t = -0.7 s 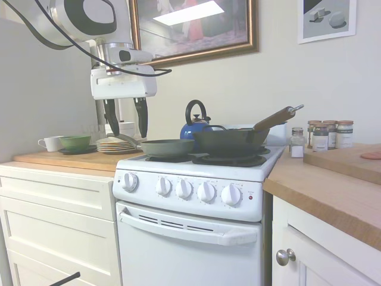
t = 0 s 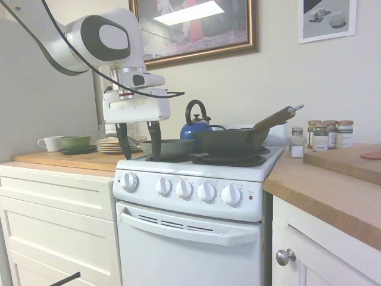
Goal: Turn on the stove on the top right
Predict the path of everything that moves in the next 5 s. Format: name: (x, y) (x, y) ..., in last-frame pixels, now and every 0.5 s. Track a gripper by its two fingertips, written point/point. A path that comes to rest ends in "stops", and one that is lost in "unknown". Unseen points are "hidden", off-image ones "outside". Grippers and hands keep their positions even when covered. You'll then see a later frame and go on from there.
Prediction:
gripper: (152, 156)/(129, 155) (187, 177)/(162, 173) (198, 181)/(172, 178) (198, 181)/(180, 179) (195, 181)/(189, 181) (197, 181)/(197, 181) (206, 183)/(206, 183) (206, 183)/(206, 183) (199, 186)/(199, 186) (199, 195)/(199, 195) (198, 198)/(198, 198)

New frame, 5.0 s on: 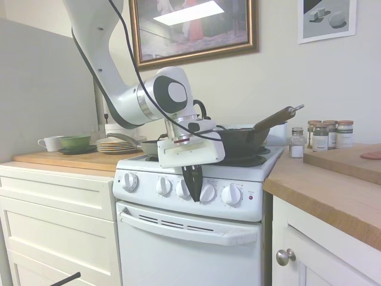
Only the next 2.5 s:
gripper: (198, 198)/(198, 198) (183, 184)/(183, 184) (169, 177)/(169, 177) (167, 175)/(167, 175) (172, 175)/(161, 174) (176, 175)/(156, 173)

